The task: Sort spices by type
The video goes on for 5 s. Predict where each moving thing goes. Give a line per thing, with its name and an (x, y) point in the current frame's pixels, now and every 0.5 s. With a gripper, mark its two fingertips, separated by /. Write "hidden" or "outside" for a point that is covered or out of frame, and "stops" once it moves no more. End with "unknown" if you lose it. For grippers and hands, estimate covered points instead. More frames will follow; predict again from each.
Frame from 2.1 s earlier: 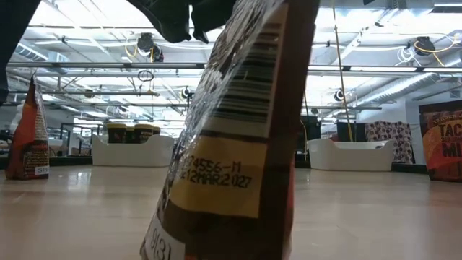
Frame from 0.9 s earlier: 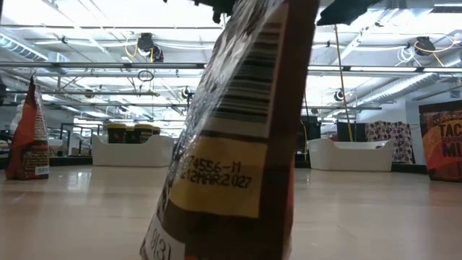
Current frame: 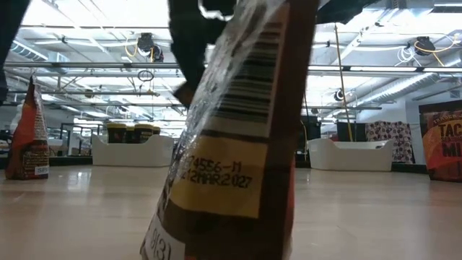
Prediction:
orange-brown taco seasoning pouch: (211, 118) (213, 130) hidden hidden hidden hidden hidden hidden (306, 75) (314, 84) (327, 99)
left gripper: (199, 96)/(206, 94) (208, 107)/(214, 105) (209, 108)/(215, 107) (214, 99)/(219, 97) (219, 90)/(224, 88) (211, 104)/(216, 103) (206, 112)/(211, 111) (243, 91)/(248, 89) (279, 72)/(283, 70) (300, 75)/(303, 74) (312, 93)/(315, 91)
right gripper: (308, 25)/(312, 25) (315, 28)/(318, 31) (315, 29)/(318, 32) (315, 30)/(318, 32) (316, 30)/(319, 33) (317, 32)/(320, 34) (318, 32)/(320, 35) (319, 34)/(322, 37) (325, 29)/(328, 32) stops

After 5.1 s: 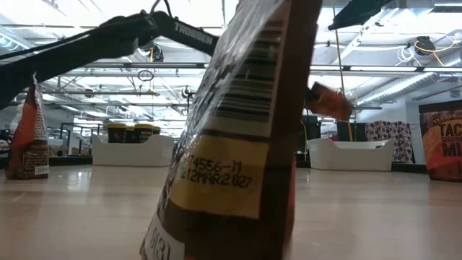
orange-brown taco seasoning pouch: (329, 103) (326, 110) (322, 117) (320, 121) (324, 131) (330, 146) stops
left gripper: (315, 96)/(318, 94) (312, 102)/(315, 100) (309, 108)/(312, 106) (308, 111)/(310, 109) (303, 118)/(313, 115) (297, 127)/(318, 124) (290, 108)/(309, 105) (263, 58)/(280, 56) (227, 22)/(237, 20) (204, 18)/(207, 15) (199, 22)/(203, 19)
right gripper: (328, 27)/(331, 30) (328, 27)/(331, 30) (328, 27)/(331, 30) (326, 29)/(329, 32) (326, 36)/(329, 39) (327, 36)/(329, 39) (330, 44)/(333, 47) (333, 69)/(336, 73) (332, 105)/(335, 107) (337, 130)/(342, 130) (342, 142)/(354, 142)

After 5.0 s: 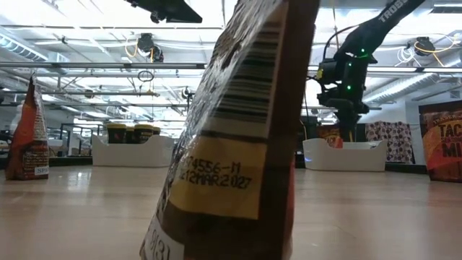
left gripper: (199, 22)/(203, 19) (200, 19)/(204, 16) (200, 19)/(204, 16) (200, 18)/(204, 16) (198, 19)/(202, 16) (184, 28)/(188, 25) (153, 26)/(163, 22) (97, 9)/(123, 3) (105, 38)/(112, 38) (64, 58)/(84, 68) (29, 63)/(63, 74)
right gripper: (342, 142)/(354, 142) (344, 145)/(355, 144) (345, 145)/(355, 144) (341, 142)/(349, 143) (342, 138)/(350, 138) (329, 104)/(334, 105) (321, 80)/(324, 82) (319, 71)/(322, 73) (321, 72)/(324, 74) (322, 72)/(325, 74) (325, 73)/(328, 75)

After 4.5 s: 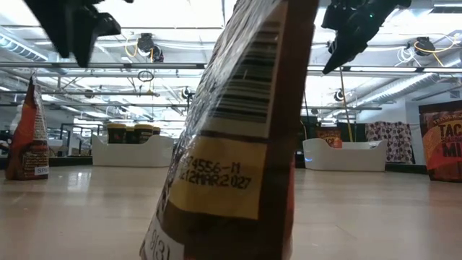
orange-brown taco seasoning pouch: (29, 134) (29, 134) (29, 134) (37, 130) (51, 123) (150, 85) hidden (318, 88) (329, 103) (331, 124) (328, 134)
left gripper: (64, 58)/(84, 68) (29, 63)/(63, 74) (14, 84)/(55, 90) (25, 94)/(54, 96) (41, 89)/(52, 90) (134, 65)/(140, 63) (225, 58)/(230, 56) (289, 73)/(293, 70) (312, 95)/(315, 92) (315, 117)/(319, 113) (312, 125)/(317, 121)
right gripper: (322, 72)/(325, 74) (325, 73)/(328, 75) (326, 74)/(330, 76) (326, 74)/(330, 77) (326, 74)/(330, 77) (331, 73)/(335, 75) (338, 56)/(341, 59) (340, 62)/(343, 64) (339, 63)/(342, 65) (339, 71)/(341, 73) (339, 74)/(342, 76)

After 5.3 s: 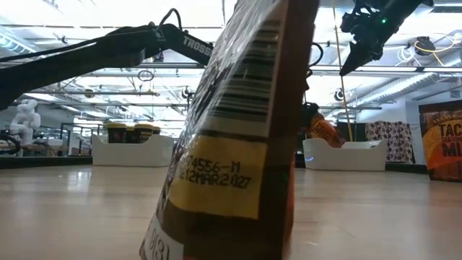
orange-brown taco seasoning pouch: (326, 136) (326, 136) (323, 139) (322, 143) stops
left gripper: (310, 126)/(315, 121) (310, 126)/(315, 121) (305, 128)/(317, 122) (299, 129)/(318, 123) (291, 114)/(311, 110) (264, 70)/(285, 66) outside outside outside outside outside

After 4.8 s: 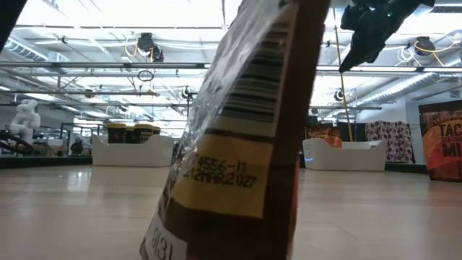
orange-brown taco seasoning pouch: (243, 126) (239, 126) (267, 116) (304, 40) (293, 77) (301, 83) (298, 117) (303, 138) (306, 142) stops
left gripper: outside outside outside outside (284, 57)/(288, 55) (292, 68)/(296, 65) (292, 98)/(296, 96) (296, 119)/(300, 116) (298, 124)/(305, 120) (299, 120)/(311, 113) (301, 108)/(321, 96)
right gripper: (339, 72)/(341, 74) (339, 72)/(341, 74) (339, 72)/(341, 74) (340, 72)/(343, 74) (342, 73)/(345, 75) (343, 75)/(347, 77) (344, 79)/(348, 82) stops

